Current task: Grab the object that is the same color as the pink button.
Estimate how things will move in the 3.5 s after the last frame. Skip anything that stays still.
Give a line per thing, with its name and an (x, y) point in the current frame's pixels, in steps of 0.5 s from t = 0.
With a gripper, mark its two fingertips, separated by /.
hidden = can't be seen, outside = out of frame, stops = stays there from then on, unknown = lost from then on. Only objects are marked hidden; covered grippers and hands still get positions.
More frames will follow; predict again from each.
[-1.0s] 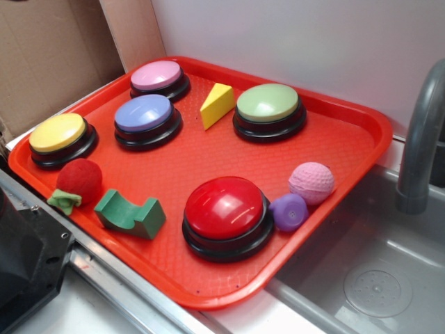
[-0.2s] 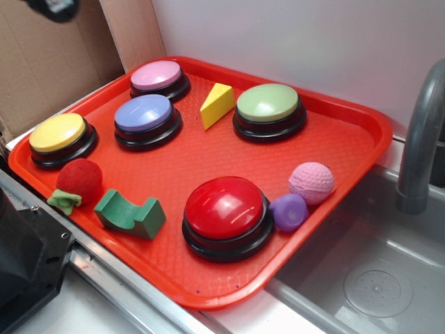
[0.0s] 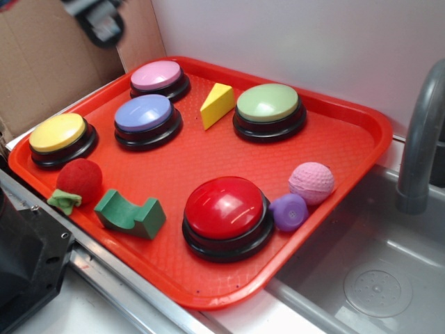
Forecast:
pink dimpled ball: (311, 183) (311, 183) (311, 183) (313, 183) (315, 184) (307, 168) (293, 141) (280, 114)
robot's right gripper: (95, 8)/(119, 36) (223, 67)/(226, 106) (292, 123)/(292, 163) (313, 152)/(313, 196) (320, 160)/(322, 200) (321, 172)/(322, 195) (316, 173)/(318, 190) (284, 115)/(291, 128)

